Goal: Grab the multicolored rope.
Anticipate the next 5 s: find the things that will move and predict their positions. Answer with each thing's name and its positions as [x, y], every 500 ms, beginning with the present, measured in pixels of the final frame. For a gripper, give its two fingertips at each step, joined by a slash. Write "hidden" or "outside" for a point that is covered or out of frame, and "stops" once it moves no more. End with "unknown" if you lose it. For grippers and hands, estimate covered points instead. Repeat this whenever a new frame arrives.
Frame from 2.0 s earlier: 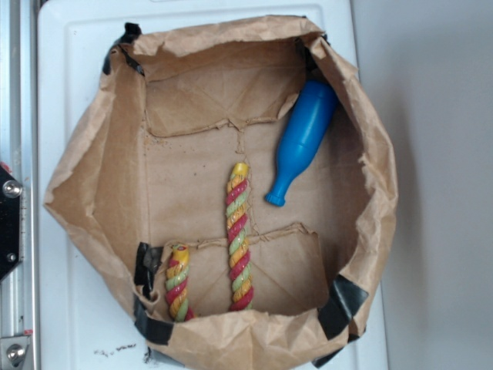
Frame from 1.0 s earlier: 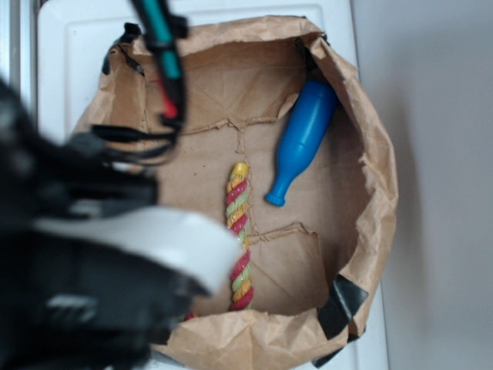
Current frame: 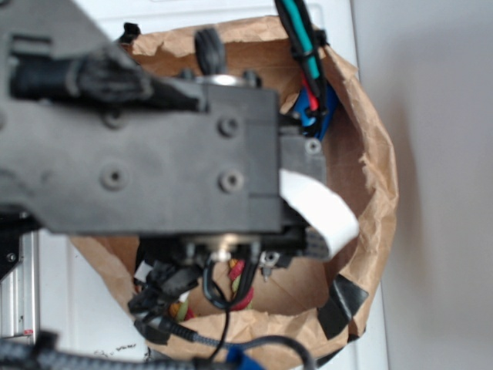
black robot gripper: [227, 235]/[216, 166] [240, 240]/[223, 175] [236, 214]/[222, 166] [223, 260]/[212, 214] [203, 270]/[195, 224] [195, 274]/[189, 227] [220, 285]/[231, 243] [216, 288]/[234, 252] [227, 291]/[250, 260] [225, 294]/[248, 263] [214, 295]/[237, 265]

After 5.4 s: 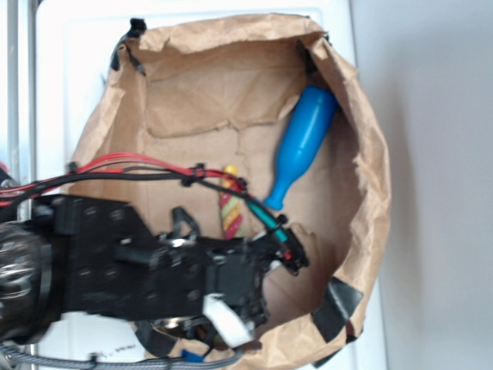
multicolored twisted rope: [223, 262] [226, 261] [230, 261] [236, 261] [237, 261] [237, 261] [237, 261] [237, 261] [233, 266] [233, 266] [237, 264]
black robot gripper: [206, 297]/[229, 266] [229, 292]/[249, 263] [243, 277]/[254, 244] [243, 249]/[234, 201] [239, 254]/[231, 206] [233, 269]/[234, 222] [235, 280]/[244, 235] [246, 284]/[263, 245] [241, 284]/[263, 256] [243, 280]/[262, 263] [249, 278]/[267, 263]

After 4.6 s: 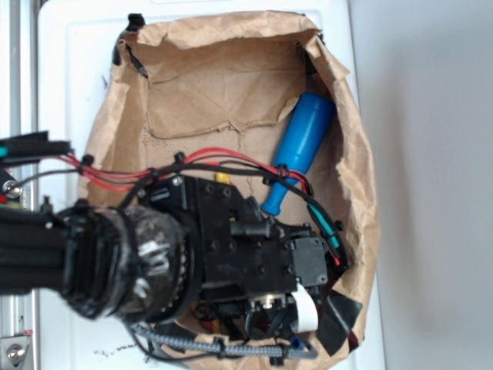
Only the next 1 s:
multicolored twisted rope: [233, 266] [238, 264] [245, 248]
black robot gripper: [243, 279]/[262, 264] [250, 278]/[268, 263] [257, 248]/[276, 234]

